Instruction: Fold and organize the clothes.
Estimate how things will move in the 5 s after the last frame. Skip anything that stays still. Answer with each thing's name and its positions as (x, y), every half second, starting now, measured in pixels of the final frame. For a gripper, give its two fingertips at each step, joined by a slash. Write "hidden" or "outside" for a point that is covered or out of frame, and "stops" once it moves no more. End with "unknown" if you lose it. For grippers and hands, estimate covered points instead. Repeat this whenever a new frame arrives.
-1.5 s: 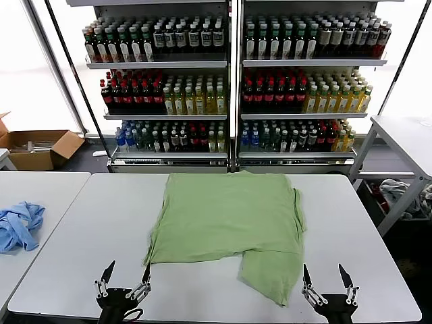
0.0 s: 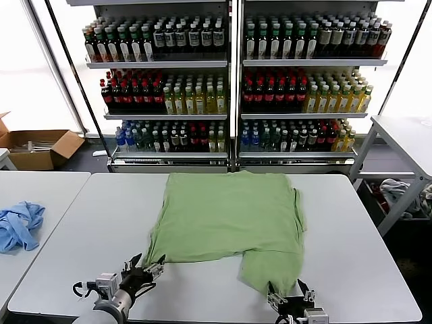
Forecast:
green T-shirt: (232, 224) (232, 225) (231, 225) (231, 226) (229, 223) (229, 213) (229, 210) stops
robot's left gripper: (144, 255)/(166, 255) (154, 257)/(162, 257) (156, 255)/(157, 255) (147, 256)/(149, 256) (148, 249)/(149, 250) (155, 228)/(156, 228) (160, 216)/(162, 216) (159, 215)/(160, 215) (159, 212)/(161, 212) (160, 204)/(164, 204) (143, 197)/(164, 200)
robot's right gripper: (292, 285)/(270, 287) (283, 286)/(279, 286) (292, 285)/(290, 285) (308, 281)/(305, 281) (308, 257)/(306, 258) (302, 224)/(300, 224) (294, 207)/(292, 207) (290, 204)/(289, 204) (291, 205)/(289, 206) (297, 196)/(282, 202) (303, 188)/(278, 195)

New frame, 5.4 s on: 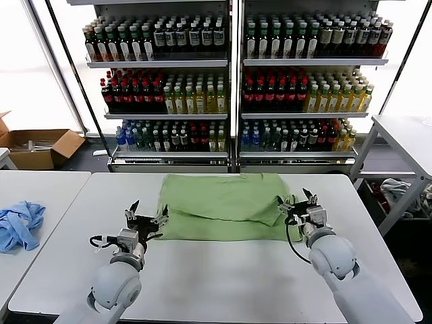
green T-shirt: (228, 208) (228, 208) (228, 208) (228, 208) (228, 208) (228, 208) (228, 208) (229, 211) (228, 229) (224, 253) (221, 264)
robot's left gripper: (140, 201)/(167, 205) (139, 205)/(167, 209) (139, 219)/(166, 223) (148, 227)/(173, 229) (151, 229)/(172, 230) (157, 229)/(170, 229) (164, 230)/(166, 231) (157, 230)/(159, 230) (148, 249)/(149, 249) (132, 286)/(134, 286) (114, 292)/(128, 293)
robot's right gripper: (302, 196)/(278, 201) (298, 200)/(274, 204) (302, 218)/(277, 224) (306, 226)/(282, 231) (301, 233)/(285, 237) (297, 234)/(283, 236) (292, 233)/(289, 234) (297, 237)/(295, 238) (300, 269)/(298, 269) (303, 296)/(300, 298) (314, 297)/(297, 304)

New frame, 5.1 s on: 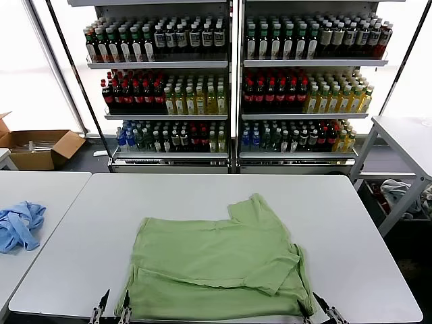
green T-shirt: (220, 265) (220, 265) (220, 265) (220, 265) (220, 265) (220, 265) (220, 265) (220, 265) (220, 261) (221, 261) (218, 276)
robot's left gripper: (109, 289)/(128, 289) (98, 242)/(135, 243) (128, 219)/(157, 223) (143, 216)/(167, 221) (140, 213)/(163, 217) (134, 219)/(156, 221) (140, 223)/(153, 224) (154, 225)/(155, 225) (148, 209)/(150, 209) (145, 217)/(146, 217) (146, 234)/(148, 234)
robot's right gripper: (317, 293)/(297, 301) (326, 239)/(294, 249) (301, 193)/(276, 198) (273, 190)/(252, 196) (266, 194)/(246, 200) (263, 201)/(245, 205) (259, 206)/(252, 208) (257, 207)/(255, 207) (263, 190)/(261, 191) (271, 201)/(270, 202) (274, 229)/(272, 230)

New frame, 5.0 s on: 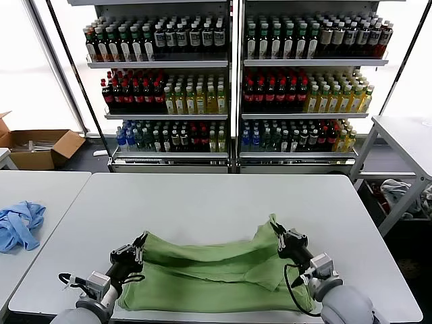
green T-shirt: (218, 276) (217, 278) (216, 279) (217, 279) (217, 279) (217, 279) (217, 279) (217, 279) (217, 279) (217, 279) (180, 269)
robot's left gripper: (146, 234)/(148, 234) (145, 242)/(147, 242) (141, 252)/(143, 252) (137, 253)/(145, 256) (121, 243)/(146, 252) (130, 250)/(160, 258) (129, 262)/(159, 265) (124, 267)/(152, 266) (134, 272)/(152, 269) (146, 268)/(149, 267) (105, 242)/(108, 241)
robot's right gripper: (274, 229)/(272, 230) (277, 247)/(275, 248) (286, 256)/(284, 256) (307, 260)/(292, 260) (336, 243)/(303, 240) (333, 240)/(302, 242) (333, 258)/(304, 265) (339, 263)/(310, 270) (340, 259)/(311, 266) (340, 256)/(310, 262) (336, 251)/(307, 257)

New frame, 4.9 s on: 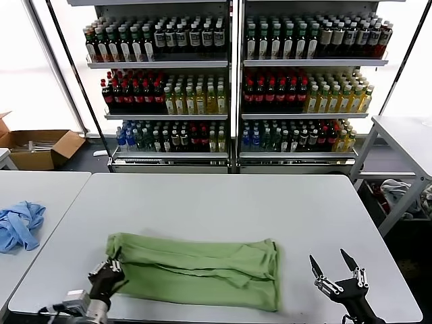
green T-shirt: (193, 272) (129, 259) (143, 259) (153, 261) (156, 262) (159, 262) stops
robot's left gripper: (119, 247)/(121, 247) (50, 225)/(53, 224) (100, 221)/(102, 221) (145, 228)/(148, 228) (168, 240)/(170, 240) (180, 241)/(182, 241) (187, 243)/(203, 249) (198, 250)/(226, 262) (136, 226)/(165, 230) (109, 241)/(137, 239) (112, 252)/(139, 250)
robot's right gripper: (337, 252)/(308, 258) (336, 250)/(307, 255) (336, 250)/(306, 255) (334, 249)/(305, 254) (333, 249)/(304, 254) (332, 248)/(303, 253) (330, 246)/(301, 252) stops

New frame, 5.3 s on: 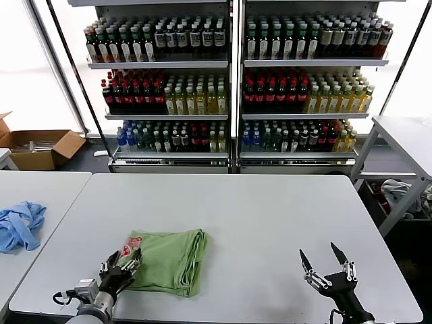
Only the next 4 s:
green T-shirt: (160, 262) (157, 259) (154, 257) (87, 230) (76, 233) (111, 241) (141, 239) (145, 241) (148, 242)
robot's left gripper: (119, 253)/(142, 251) (134, 253)/(141, 253) (125, 240)/(128, 240) (58, 203)/(61, 203) (86, 218)/(89, 218) (137, 227)/(140, 227) (175, 224)/(186, 228) (176, 215)/(203, 227) (138, 204)/(171, 213)
robot's right gripper: (328, 246)/(299, 252) (328, 244)/(298, 251) (325, 242)/(296, 248) (322, 239)/(293, 245) (324, 240)/(294, 246) (321, 238)/(292, 245) (319, 237)/(290, 244) (308, 232)/(280, 238) (252, 218)/(227, 223)

